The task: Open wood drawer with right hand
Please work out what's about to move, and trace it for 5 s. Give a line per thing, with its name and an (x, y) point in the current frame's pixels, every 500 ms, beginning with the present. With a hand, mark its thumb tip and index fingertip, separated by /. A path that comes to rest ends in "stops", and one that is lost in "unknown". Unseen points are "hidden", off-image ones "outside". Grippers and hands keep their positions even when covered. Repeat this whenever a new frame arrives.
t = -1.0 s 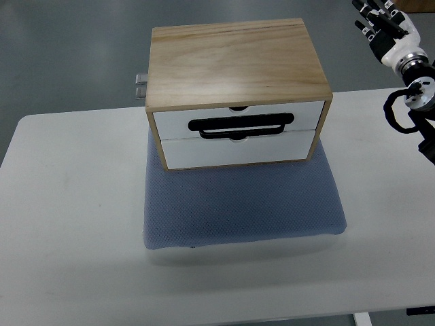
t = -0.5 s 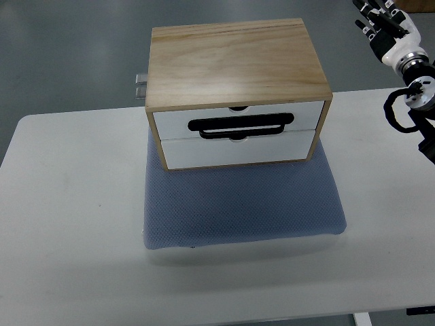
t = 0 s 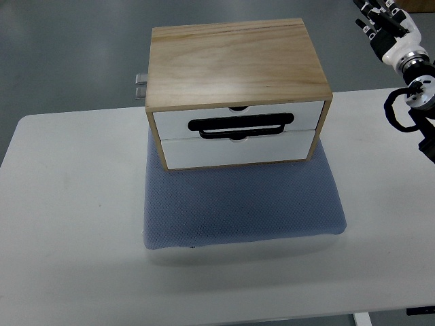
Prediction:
black and white robot hand: (370, 14)/(384, 0) (374, 11)/(387, 0) outside outside (282, 67)/(230, 22) (272, 89)/(220, 46) (254, 126)/(204, 87) (248, 147)/(203, 109) (250, 158)/(211, 120) (250, 162)/(215, 122) (250, 165)/(217, 123)

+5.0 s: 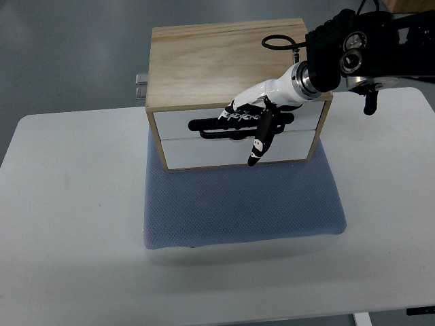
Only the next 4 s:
white-fronted wooden drawer with black handle: (239, 120) (240, 122) (242, 129) (244, 137) (243, 144) stops
black and white robot hand: (250, 165)/(217, 123) (250, 170)/(216, 130) (258, 182)/(220, 146) (268, 197)/(222, 165) (268, 212)/(217, 181) (262, 206)/(205, 174) (203, 101)/(147, 45) outside outside

